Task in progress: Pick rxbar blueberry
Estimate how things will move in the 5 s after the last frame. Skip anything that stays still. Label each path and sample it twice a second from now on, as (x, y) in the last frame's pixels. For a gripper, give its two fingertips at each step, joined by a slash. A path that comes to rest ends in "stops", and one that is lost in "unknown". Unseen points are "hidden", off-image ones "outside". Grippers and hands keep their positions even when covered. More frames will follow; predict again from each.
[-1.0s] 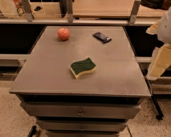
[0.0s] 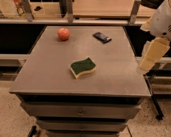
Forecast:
robot gripper: (141, 72)/(141, 28) (135, 68)/(140, 26) (130, 64)/(139, 24) (122, 54)/(134, 22) (115, 43)/(130, 20) (109, 42)/(126, 22) (103, 41)/(122, 23) (101, 40)/(120, 24) (99, 40)/(119, 25) (96, 39)/(117, 26) (94, 40)/(116, 28)

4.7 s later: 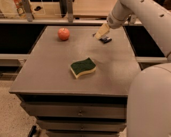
dark blue rxbar blueberry bar: (102, 37) (102, 37) (102, 37) (102, 37) (102, 37) (102, 37) (100, 38) (98, 39) (98, 38) (98, 37) (99, 34)
robot gripper: (95, 39)/(117, 27) (94, 40)/(116, 28) (92, 41)/(115, 29) (92, 42)/(115, 32) (92, 43)/(113, 34) (92, 44)/(111, 35) (93, 43)/(107, 37) (95, 42)/(103, 38) (95, 41)/(103, 37) (96, 40)/(104, 36) (97, 37)/(104, 33)

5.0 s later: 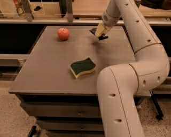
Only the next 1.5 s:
dark blue rxbar blueberry bar: (99, 34) (100, 31) (101, 29) (101, 27)
robot gripper: (97, 37)/(104, 33) (98, 34)/(105, 31) (99, 32)/(106, 28) (99, 30)/(107, 26)

